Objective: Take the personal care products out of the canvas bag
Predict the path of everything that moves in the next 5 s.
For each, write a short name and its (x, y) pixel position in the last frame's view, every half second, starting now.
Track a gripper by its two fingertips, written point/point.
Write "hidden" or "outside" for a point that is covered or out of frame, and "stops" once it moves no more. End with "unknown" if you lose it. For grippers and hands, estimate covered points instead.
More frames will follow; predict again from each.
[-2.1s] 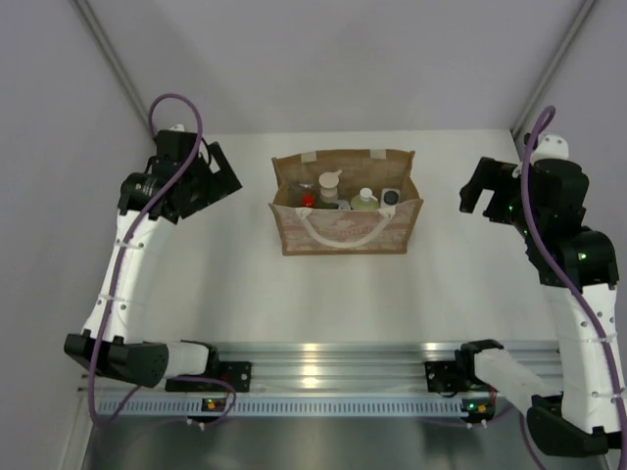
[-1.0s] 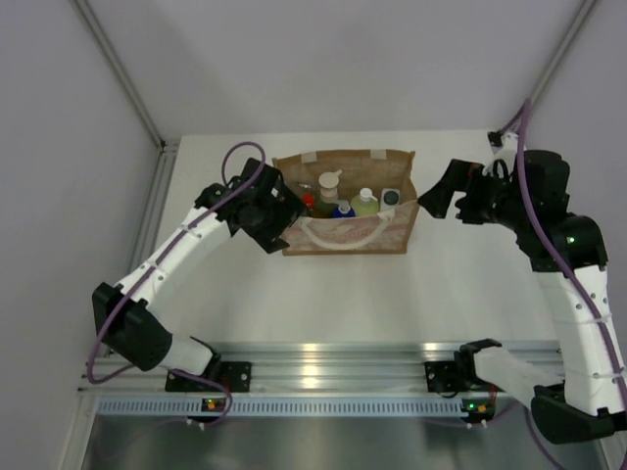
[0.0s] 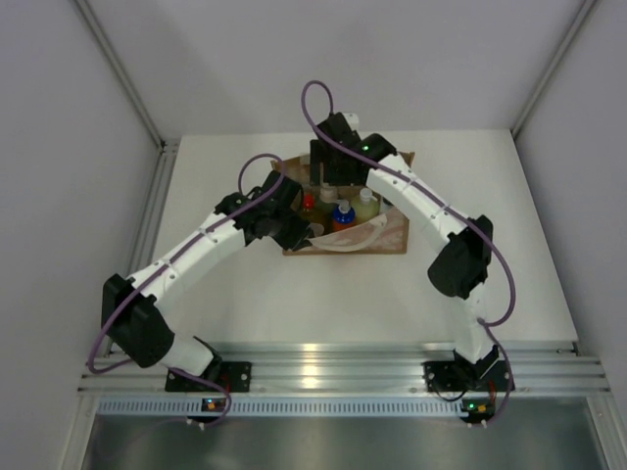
grey-green bottle with beige pump: (328, 203) (328, 203) (329, 204) (329, 205) (332, 203) (338, 193) (351, 183) (389, 179) (438, 181) (458, 205) (447, 216)
robot's right gripper: (318, 182)/(349, 181) (319, 190)/(344, 189) (322, 190)/(339, 190) (325, 190)/(341, 188) (330, 187)/(347, 185) (337, 170)/(355, 167) (347, 154)/(367, 151) (373, 143)/(395, 141) (450, 136)/(474, 138) (462, 181)/(482, 184) (449, 198)/(467, 200)

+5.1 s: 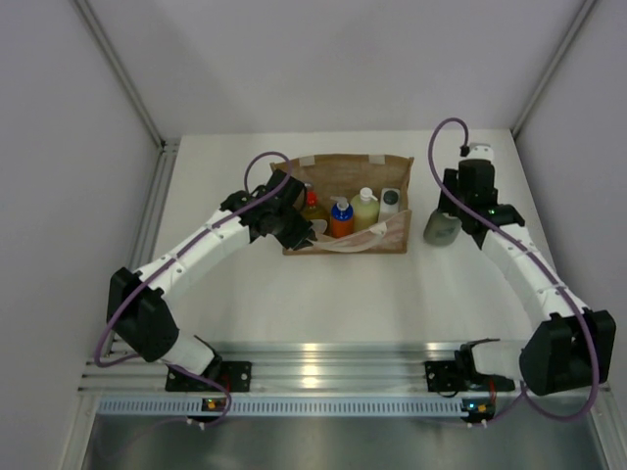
orange pump bottle with blue top: (341, 220) (341, 220) (341, 220) (341, 221) (341, 222) (341, 222) (341, 222) (344, 221) (348, 218) (354, 211) (364, 203)
robot's right gripper: (447, 199)/(465, 201) (438, 194)/(471, 198) (413, 124)/(447, 120) (333, 206)/(354, 193) (333, 211)/(349, 199) (336, 209)/(343, 203) (337, 208)/(343, 204) (341, 206)/(348, 202) (345, 206)/(351, 202) (346, 191)/(354, 187) (361, 182)/(370, 179)

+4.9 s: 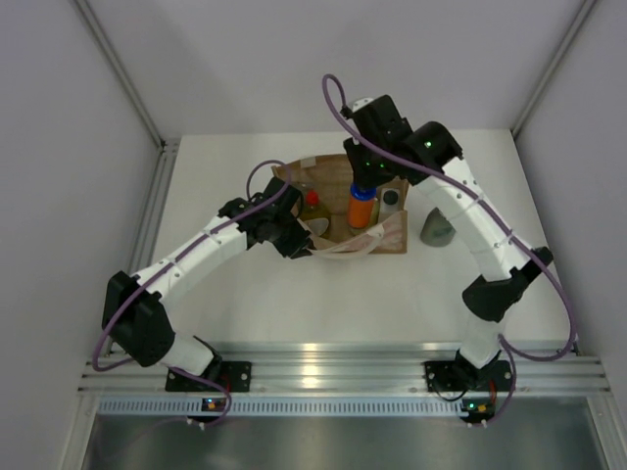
orange pump bottle with blue top: (362, 203) (379, 200) (402, 201) (435, 220) (450, 268) (438, 272) stops
robot's right gripper: (358, 182)/(366, 178) (380, 177)/(389, 174) (403, 169)/(413, 167) (440, 189)/(451, 188) (456, 241)/(466, 241) (448, 251)/(457, 252) (444, 243)/(450, 243) (437, 209)/(468, 213) (377, 186)/(400, 180) (355, 191)/(372, 182) (358, 205)/(371, 196)

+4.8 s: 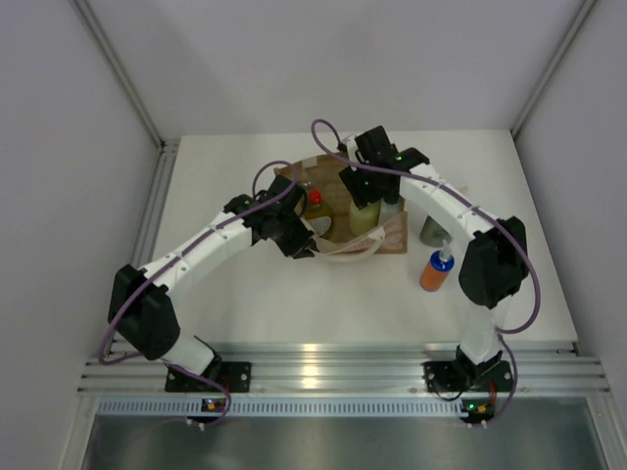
pale green bottle with white pump: (363, 212) (363, 213) (363, 214) (358, 213) (363, 203) (378, 196) (397, 206) (415, 251) (408, 270) (406, 286) (406, 290)
robot's right gripper: (357, 204)/(372, 195) (360, 203)/(367, 198) (360, 204)/(368, 199) (355, 202)/(364, 197) (358, 181)/(368, 176) (378, 178)/(389, 173) (403, 179)/(415, 175) (419, 232)/(430, 228) (409, 255)/(419, 251) (408, 274)/(418, 271) (394, 258)/(422, 249)

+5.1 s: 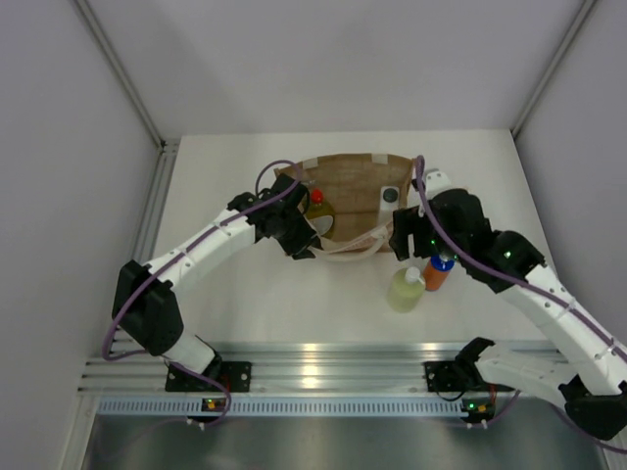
white bottle with dark cap: (388, 210) (388, 210) (388, 210) (388, 210) (385, 210) (382, 209) (378, 204) (382, 188) (414, 171) (486, 189) (487, 234)
robot's left gripper: (314, 255)/(321, 249) (315, 255)/(321, 249) (315, 255)/(321, 249) (315, 255)/(321, 249) (315, 255)/(322, 250) (315, 255)/(322, 249) (314, 257)/(324, 247) (309, 260)/(330, 242) stops
robot's right gripper: (392, 241)/(420, 232) (355, 193)/(381, 184) (368, 198)/(393, 187) (376, 205)/(400, 196) (377, 212)/(393, 208) (376, 211)/(392, 208) (371, 197)/(387, 194) (374, 182)/(391, 178) (416, 161)/(436, 161) (493, 170)/(514, 175) (481, 226)/(499, 231)

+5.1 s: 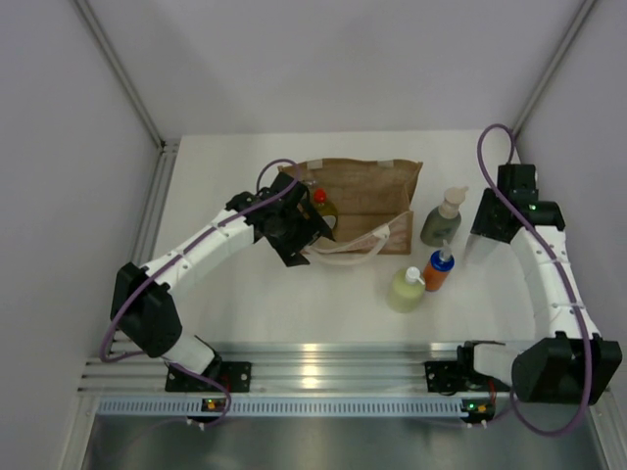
white bottle with dark cap: (485, 241) (473, 251) (471, 254) (471, 254) (471, 254) hidden hidden hidden hidden hidden (471, 254)
yellow bottle with red cap: (322, 214) (322, 214) (322, 214) (322, 214) (322, 215) (321, 216) (321, 217) (320, 218) (325, 215) (338, 203) (349, 193)
robot's left gripper: (309, 261)/(333, 240) (309, 260)/(334, 239) (309, 260)/(334, 239) (306, 255)/(329, 234) (306, 247)/(320, 235) (311, 242)/(314, 239) (311, 242)/(314, 239) (311, 243)/(314, 239) (311, 243)/(314, 239) (311, 243)/(316, 239) (309, 247)/(321, 235)
robot's right gripper: (481, 231)/(498, 235) (467, 248)/(483, 252) (462, 244)/(489, 250) (441, 172)/(474, 175) (331, 183)/(358, 175) (314, 200)/(336, 187) (313, 221)/(329, 205) (309, 219)/(322, 206) (313, 216)/(321, 208) (330, 192)/(340, 186) (340, 182)/(351, 176)

